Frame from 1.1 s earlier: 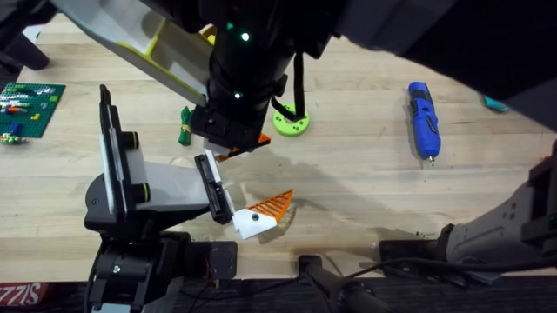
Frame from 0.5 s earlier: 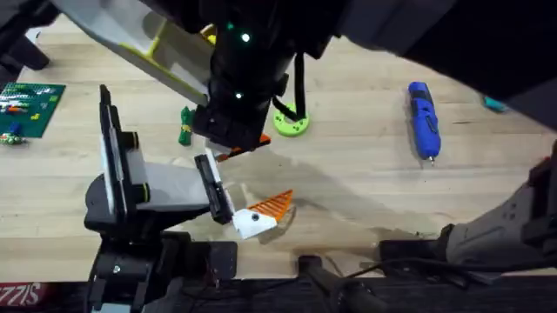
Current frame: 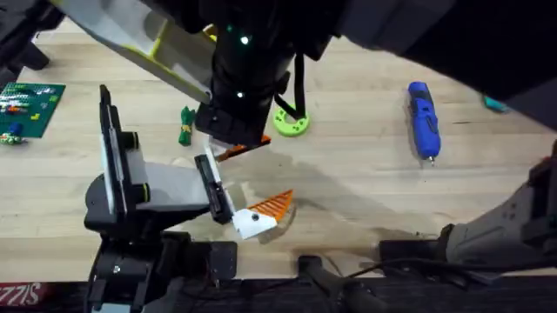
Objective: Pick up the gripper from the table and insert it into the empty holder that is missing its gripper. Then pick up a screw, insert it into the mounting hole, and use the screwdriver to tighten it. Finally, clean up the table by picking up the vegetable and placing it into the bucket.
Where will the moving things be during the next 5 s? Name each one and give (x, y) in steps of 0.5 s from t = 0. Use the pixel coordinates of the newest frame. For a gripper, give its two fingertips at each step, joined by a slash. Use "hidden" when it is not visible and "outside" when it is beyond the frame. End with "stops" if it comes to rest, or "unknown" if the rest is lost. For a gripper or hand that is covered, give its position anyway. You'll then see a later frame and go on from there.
right gripper: (227, 150)/(231, 134) (228, 150)/(231, 134) (228, 151)/(231, 135) (227, 152)/(230, 136) (226, 153)/(230, 136) (226, 154)/(229, 137) (226, 154)/(230, 138) (225, 155)/(229, 138) (224, 156)/(227, 139) (224, 168)/(231, 129) (225, 170)/(237, 118)

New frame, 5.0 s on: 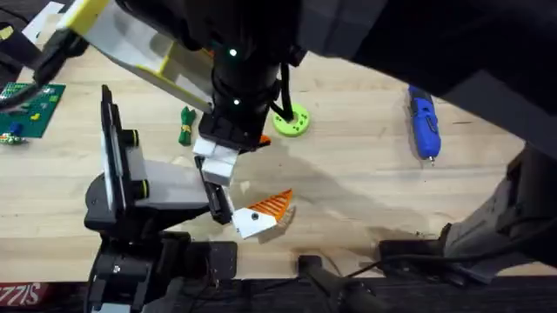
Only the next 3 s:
right gripper: (225, 170)/(237, 118) (226, 164)/(238, 114) (227, 158)/(240, 109) (228, 152)/(242, 104) (229, 147)/(244, 100) stops

